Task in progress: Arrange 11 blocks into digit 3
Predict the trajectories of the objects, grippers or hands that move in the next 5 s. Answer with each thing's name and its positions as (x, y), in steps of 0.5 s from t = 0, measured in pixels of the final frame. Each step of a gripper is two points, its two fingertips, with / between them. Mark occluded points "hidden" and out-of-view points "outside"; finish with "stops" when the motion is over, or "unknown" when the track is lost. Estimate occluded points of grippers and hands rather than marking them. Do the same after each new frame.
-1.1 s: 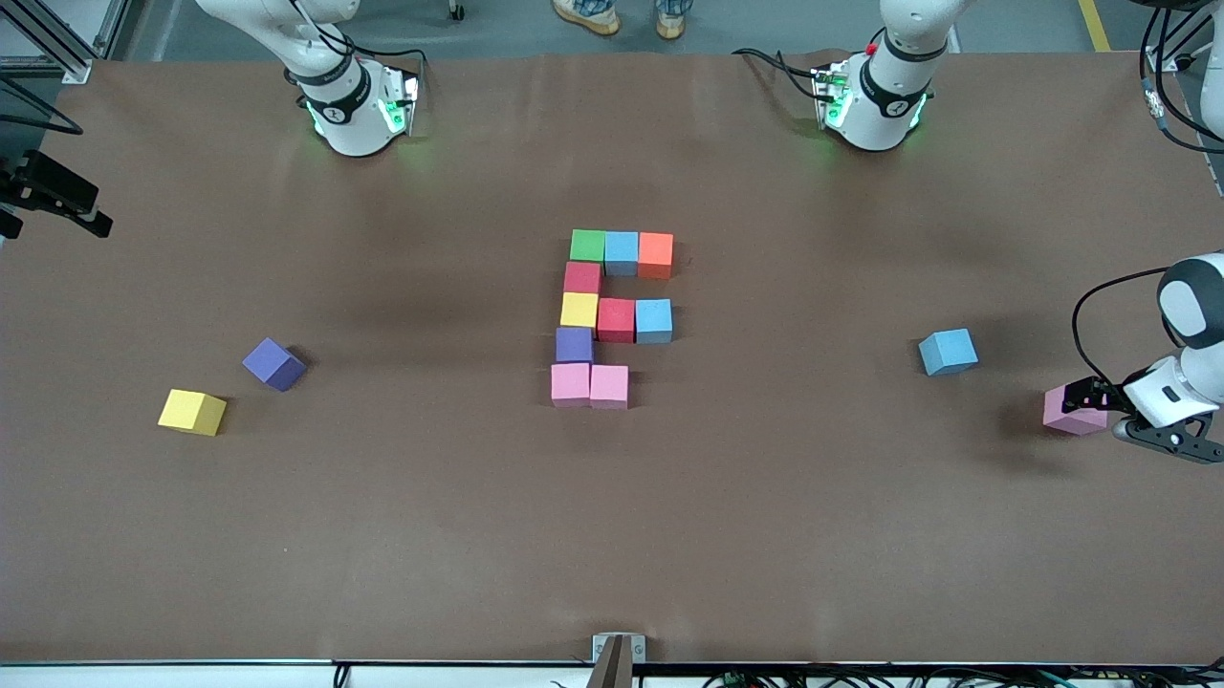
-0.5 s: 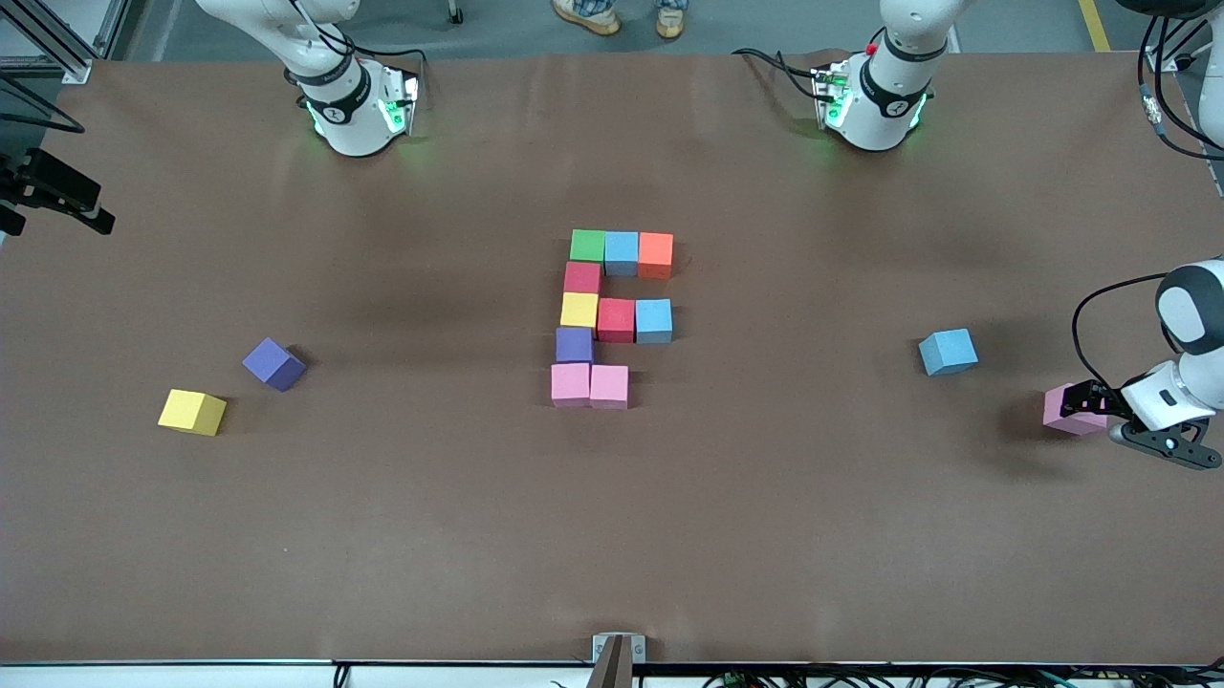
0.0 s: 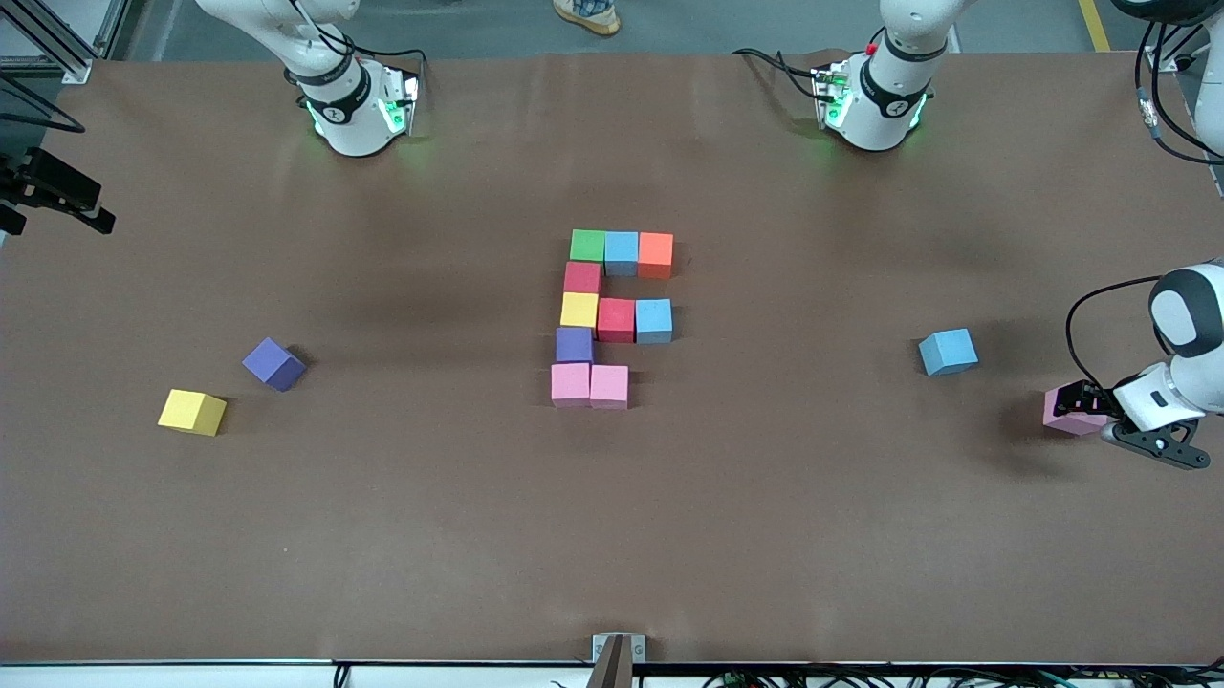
pink block: (1075, 409) (1071, 408) (1064, 410) (999, 447) (891, 447) (800, 440) (737, 427) (688, 421) (666, 415) (660, 408) (658, 402)
robot's left gripper: (1059, 412)/(1109, 430) (1059, 413)/(1092, 426) (1056, 417)/(1086, 428) (995, 459)/(1026, 468) (883, 463)/(911, 460) (803, 459)/(827, 447) (750, 445)/(768, 424) (699, 439)/(708, 413) (678, 429)/(684, 402) (687, 420)/(690, 392) (675, 408)/(675, 381)

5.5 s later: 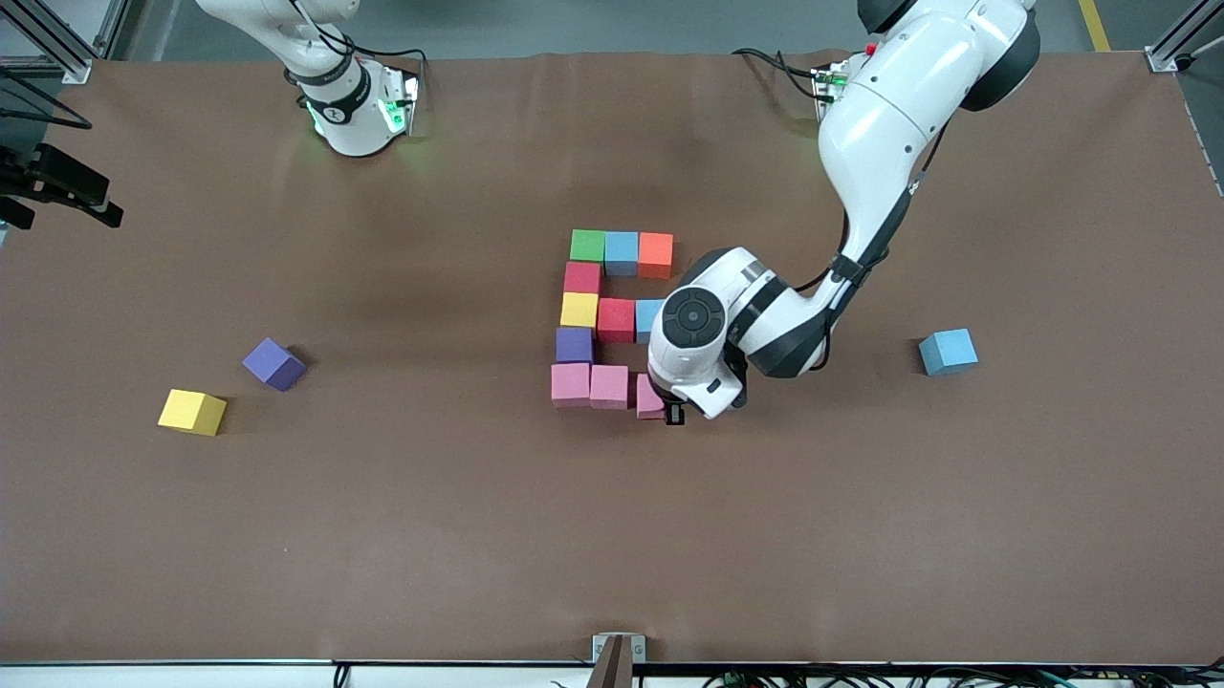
robot's left gripper: (669, 407)/(668, 381) (660, 399)/(659, 374) (661, 401)/(661, 374) (665, 421)/(665, 371) (697, 425)/(707, 369) (856, 391)/(906, 343) (1017, 297)/(1100, 275) (1041, 249)/(1128, 240) (1041, 225)/(1128, 214) (1012, 228)/(1092, 220) unknown

